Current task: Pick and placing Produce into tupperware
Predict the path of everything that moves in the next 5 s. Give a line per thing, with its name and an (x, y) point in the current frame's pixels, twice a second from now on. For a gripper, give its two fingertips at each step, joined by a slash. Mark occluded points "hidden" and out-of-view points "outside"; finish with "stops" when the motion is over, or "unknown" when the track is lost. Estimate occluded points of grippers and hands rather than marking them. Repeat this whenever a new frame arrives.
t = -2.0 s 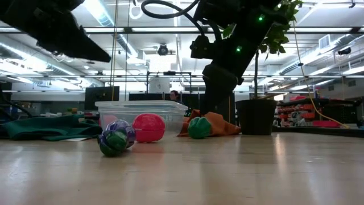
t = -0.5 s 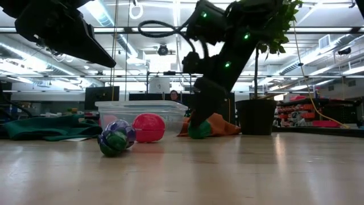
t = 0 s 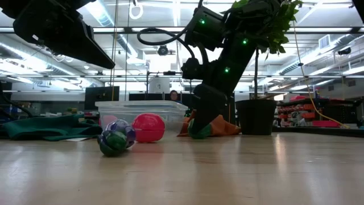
green toy vegetable: (199, 128) (198, 128) (202, 120) (207, 106) (188, 71) (169, 64) (150, 68) (157, 107) (164, 120) (169, 125) (169, 125)
left gripper: (115, 65)/(111, 68) (115, 65)/(111, 68) (114, 67)/(110, 69) (113, 69)/(109, 71) (108, 71)/(104, 75) (105, 60)/(102, 63) (104, 61)/(101, 64) stops
right gripper: (193, 133)/(198, 130) (193, 133)/(198, 130) (197, 124)/(202, 121) (202, 108)/(207, 106) (181, 69)/(188, 70) (161, 61)/(168, 63) (142, 67)/(149, 68) (151, 106)/(157, 106) (158, 117)/(165, 116) (163, 119)/(172, 117) (151, 101)/(157, 100)

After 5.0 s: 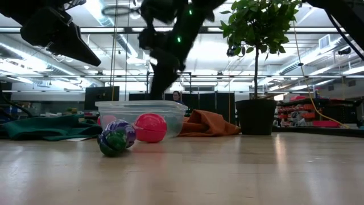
left gripper: (101, 63)/(98, 65) (90, 64)/(87, 67) (90, 63)/(87, 66) (89, 63)/(87, 65) (91, 65)/(90, 67) (91, 63)/(94, 61) (100, 76)/(104, 73) (108, 101)/(113, 99) (111, 83)/(122, 81) (108, 91)/(118, 91) (104, 96)/(120, 95)
right gripper: (151, 101)/(157, 100) (158, 75)/(163, 73) (144, 65)/(150, 62) (130, 55)/(137, 52) (120, 74)/(124, 71) (109, 64)/(113, 63) stops

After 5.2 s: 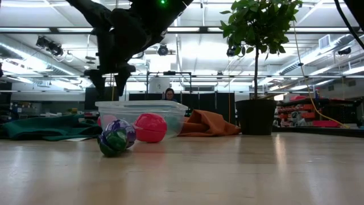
left gripper: (102, 97)/(121, 96) (100, 104)/(120, 103) (98, 110)/(119, 110) (99, 110)/(120, 110) (100, 111)/(121, 109) (100, 114)/(121, 112) (100, 116)/(121, 116) (100, 116)/(121, 116) (100, 116)/(121, 116) (100, 116)/(121, 116) (101, 119)/(118, 119)

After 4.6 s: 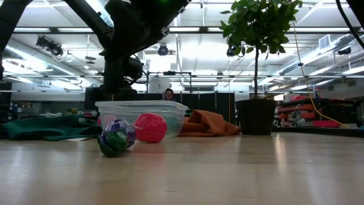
red toy fruit: (107, 123) (107, 123) (107, 123) (107, 111) (108, 97) (110, 83) (118, 76) (128, 73) (136, 77) (142, 83) (140, 99)
left gripper: (100, 116)/(121, 116) (101, 119)/(118, 119) (103, 123)/(115, 123) (103, 111)/(114, 112) (103, 95)/(114, 96) (105, 81)/(115, 81) (113, 73)/(122, 73) (124, 68)/(132, 68) (130, 72)/(139, 72) (136, 77)/(145, 78) (135, 94)/(143, 96)
right gripper: (106, 58)/(110, 57) (107, 58)/(110, 57) (107, 59)/(110, 57) (110, 62)/(114, 62) (114, 67)/(119, 67) (118, 66)/(124, 67) (119, 44)/(126, 44) (153, 52)/(158, 52) (174, 45)/(184, 47) (192, 34)/(208, 40) (204, 37)/(219, 45)

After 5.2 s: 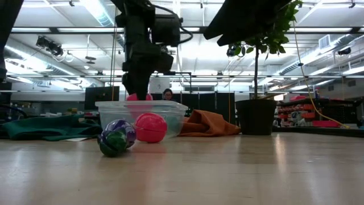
red toy fruit: (139, 104) (142, 113) (141, 117) (139, 121) stops
left gripper: (135, 99)/(142, 102) (138, 107)/(146, 109) (136, 102)/(144, 105) (135, 97)/(142, 101) (119, 73)/(128, 81) (114, 60)/(120, 65) (109, 57)/(126, 41) (106, 84)/(140, 62) (107, 105)/(147, 84) (104, 122)/(147, 107) (99, 135)/(139, 121)
right gripper: (205, 38)/(219, 45) (205, 38)/(219, 45) (205, 38)/(219, 45) (205, 38)/(219, 45) (205, 38)/(219, 45) (214, 34)/(221, 46) (235, 24)/(240, 30) (244, 23)/(250, 25) (243, 47)/(248, 51) (250, 46)/(254, 50) (251, 47)/(255, 51)

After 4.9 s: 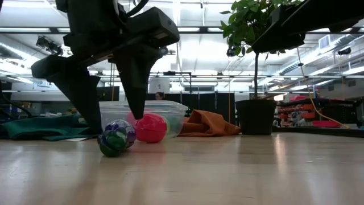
purple toy grapes: (117, 138) (117, 138) (117, 138) (117, 138) (117, 138) (115, 139) (118, 119) (143, 77) (145, 76) (140, 85) (136, 90)
left gripper: (99, 134)/(139, 120) (99, 135)/(139, 126) (102, 134)/(142, 125) (101, 141)/(142, 135) (101, 146)/(142, 141) (107, 145)/(136, 142) (115, 121)/(138, 124) (137, 79)/(158, 80) (141, 77)/(158, 78) (138, 86)/(151, 89) (132, 90)/(145, 93)
right gripper: (251, 47)/(255, 51) (251, 47)/(255, 51) (251, 47)/(255, 51) (253, 47)/(257, 51) (253, 47)/(257, 50) (253, 46)/(257, 50) (253, 46)/(257, 50) (253, 48)/(257, 51) (245, 43)/(251, 49) (234, 36)/(242, 46) (232, 38)/(240, 48)

